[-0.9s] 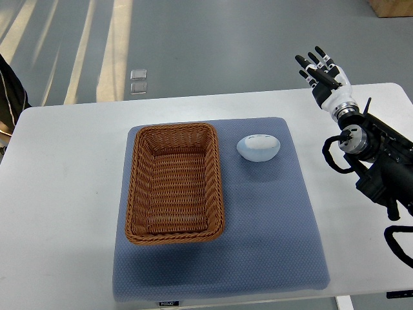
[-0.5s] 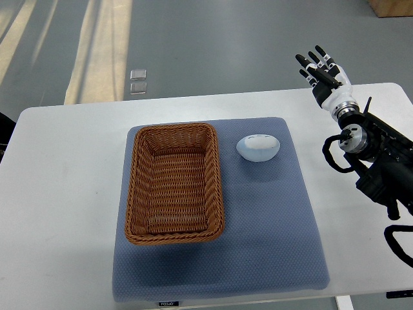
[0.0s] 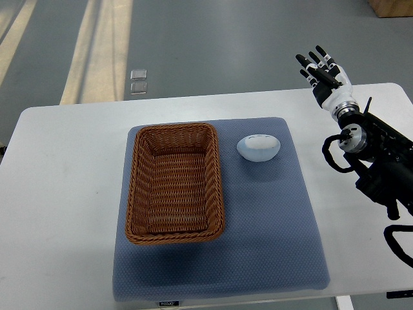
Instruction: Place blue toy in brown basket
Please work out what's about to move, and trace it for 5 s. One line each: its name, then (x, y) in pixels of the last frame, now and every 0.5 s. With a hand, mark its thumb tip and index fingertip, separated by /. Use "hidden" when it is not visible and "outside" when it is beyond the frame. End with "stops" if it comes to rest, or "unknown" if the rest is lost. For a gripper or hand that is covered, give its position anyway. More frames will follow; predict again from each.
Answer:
pale blue oval plush toy: (258, 148) (258, 148) (258, 148) (258, 148) (258, 148) (259, 149) (259, 150) (261, 151) (259, 144) (224, 122) (185, 141)
black and white robot hand: (309, 68)/(297, 56) (312, 65)/(299, 53) (301, 69)/(288, 51) (271, 100)/(255, 58) (274, 126)/(241, 93) (266, 148)/(237, 118) (260, 166)/(236, 139) (265, 159)/(247, 140) (257, 146)/(246, 131) (223, 124)/(211, 108) (183, 143)/(170, 126)

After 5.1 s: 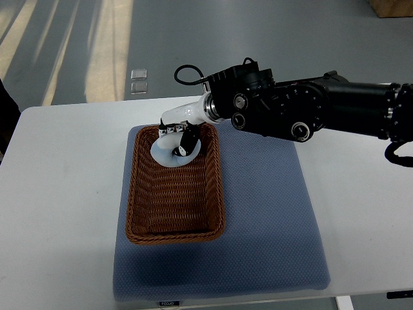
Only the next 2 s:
pale blue oval plush toy: (176, 150) (176, 160) (173, 163) (169, 165) (167, 166)
black and white robot hand: (174, 152)/(160, 136) (183, 166)/(157, 138) (201, 130)/(187, 98) (222, 80)/(226, 47) (234, 50)/(249, 16)

